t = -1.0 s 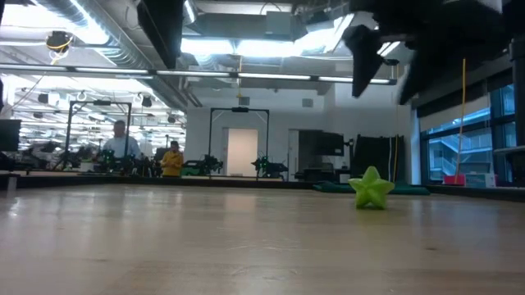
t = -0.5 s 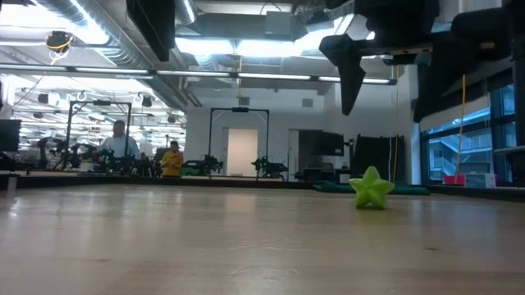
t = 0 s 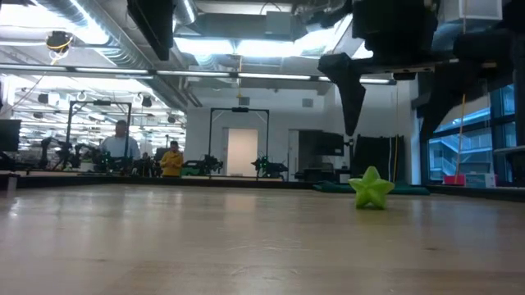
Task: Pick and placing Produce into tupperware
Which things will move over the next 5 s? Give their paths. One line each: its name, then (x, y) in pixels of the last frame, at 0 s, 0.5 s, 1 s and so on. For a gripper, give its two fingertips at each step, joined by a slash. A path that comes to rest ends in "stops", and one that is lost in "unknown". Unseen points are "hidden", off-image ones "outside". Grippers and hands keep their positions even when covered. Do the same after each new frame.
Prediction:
green star fruit: (372, 188) (372, 188) (372, 188) (371, 188) (384, 173) hidden hidden hidden hidden hidden hidden
robot's left gripper: (166, 61)/(168, 49) (167, 61)/(169, 49) (167, 61)/(169, 50) (167, 61)/(169, 50) (169, 61)/(169, 51) (194, 70)/(201, 67) (252, 68)/(264, 63) (253, 72)/(266, 68) (248, 56)/(259, 51) outside (160, 1)/outside
robot's right gripper: (421, 141)/(351, 135) (401, 176)/(341, 169) (404, 198)/(341, 191) (396, 204)/(351, 198) (408, 191)/(370, 189) (457, 78)/(429, 95) outside outside outside/(490, 0) outside (393, 20)/(394, 26)

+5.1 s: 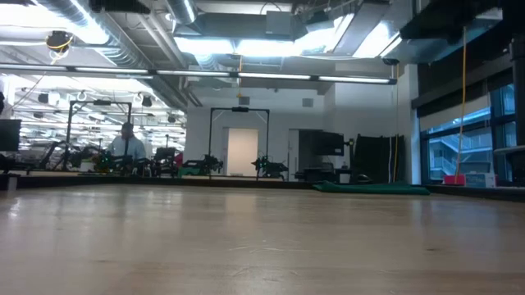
robot's left gripper: (154, 10)/outside (131, 47)/(137, 36) (128, 75)/(135, 64) (129, 103)/(138, 93) stops
robot's right gripper: (397, 29)/(398, 35) (411, 69)/(411, 74) (410, 91)/(411, 97) (409, 100)/(410, 106) stops

